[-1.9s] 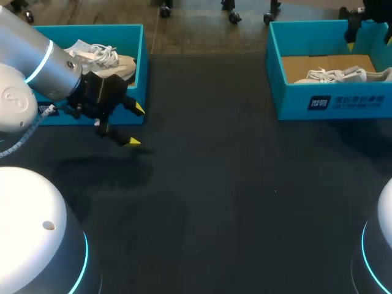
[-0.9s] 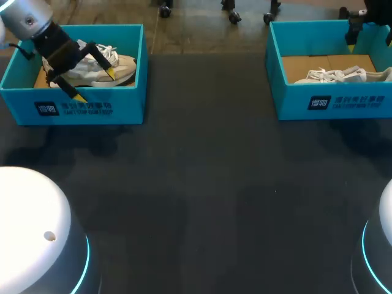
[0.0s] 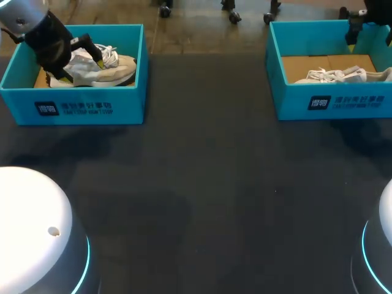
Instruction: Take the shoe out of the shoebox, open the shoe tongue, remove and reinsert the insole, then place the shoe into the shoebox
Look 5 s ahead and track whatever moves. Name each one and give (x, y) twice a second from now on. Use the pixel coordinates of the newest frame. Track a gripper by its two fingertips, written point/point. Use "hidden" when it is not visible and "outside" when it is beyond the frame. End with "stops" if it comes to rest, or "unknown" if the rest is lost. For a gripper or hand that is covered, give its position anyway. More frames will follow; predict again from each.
beige and white sneaker: (88, 67) (88, 67) (88, 67) (88, 67) (88, 67) (88, 67) (88, 67) (88, 67) (88, 67) (86, 56) (84, 42)
robot's left gripper: (101, 67)/(73, 81) (82, 52)/(54, 63) (60, 48)/(30, 50) (51, 46)/(22, 42) (56, 44)/(28, 41) (48, 47)/(20, 42) (50, 52)/(28, 49) (56, 59)/(35, 58) (56, 66)/(40, 65) (50, 66)/(45, 66) (42, 52)/(37, 52)

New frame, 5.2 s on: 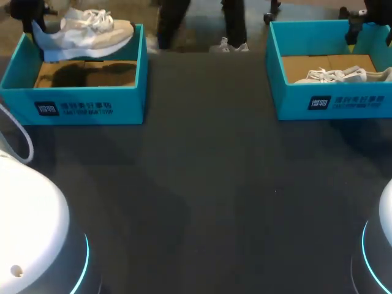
beige and white sneaker: (83, 37) (73, 17) (68, 7) (68, 7) (82, 11) (107, 19) (129, 39) (156, 58) (189, 86) (215, 108) (224, 136)
robot's left gripper: (39, 41)/(34, 41) (24, 14)/(18, 14) (19, 4)/(14, 3) (19, 4)/(14, 3) (31, 10)/(25, 9) (54, 20)/(48, 19) (71, 40)/(65, 39) (96, 62)/(89, 61) (125, 87)/(118, 86) (152, 104)/(145, 102) (162, 130)/(156, 129)

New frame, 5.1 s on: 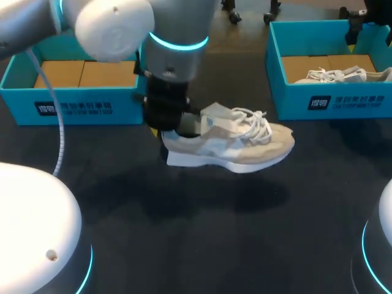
beige and white sneaker: (225, 142) (228, 168) (223, 175) (222, 179) stops
robot's left gripper: (164, 135)/(158, 134) (171, 160)/(165, 159) (168, 172)/(163, 171) (170, 177)/(160, 176) (183, 167)/(151, 163) (178, 150)/(143, 156) (173, 149)/(137, 157) (168, 145)/(132, 155) (130, 136)/(98, 152) (107, 144)/(76, 164) (101, 149)/(72, 172)

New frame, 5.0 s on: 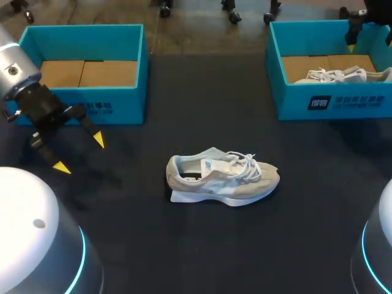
robot's left gripper: (101, 149)/(72, 172) (105, 144)/(82, 171) (112, 144)/(101, 172) (127, 158)/(123, 185) (130, 162)/(127, 188) (130, 162)/(127, 188) (132, 162)/(128, 189) (137, 165)/(133, 191) (143, 165)/(139, 192) (160, 162)/(157, 189) (175, 165)/(173, 191)

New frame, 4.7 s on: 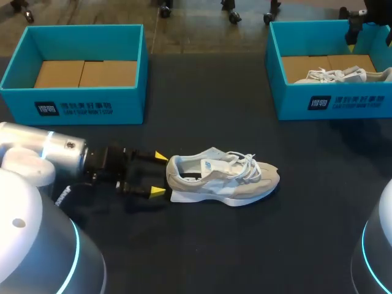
robot's left gripper: (166, 164)/(164, 190) (179, 167)/(177, 193) (187, 169)/(185, 194) (190, 172)/(188, 196) (190, 170)/(187, 193) (187, 167)/(185, 190) stops
robot's right gripper: (352, 50)/(385, 45) (352, 50)/(385, 45) (352, 50)/(385, 45) (352, 50)/(385, 45) (352, 50)/(385, 45) (352, 50)/(385, 45) (352, 50)/(385, 45) (343, 56)/(376, 50) (306, 75)/(340, 72) (266, 108)/(299, 107) (245, 133)/(279, 134)

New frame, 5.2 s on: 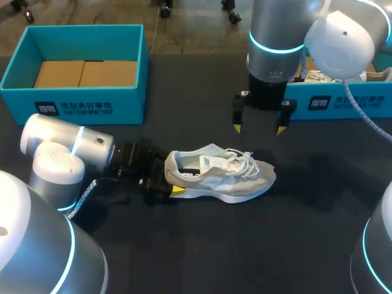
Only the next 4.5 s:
robot's right gripper: (241, 130)/(275, 132) (234, 128)/(268, 129) (211, 139)/(246, 139) (198, 150)/(232, 149) (193, 161)/(226, 159) (195, 169)/(227, 164) (207, 172)/(237, 166) (217, 164)/(224, 162) (238, 155)/(239, 155) (268, 161)/(269, 160)

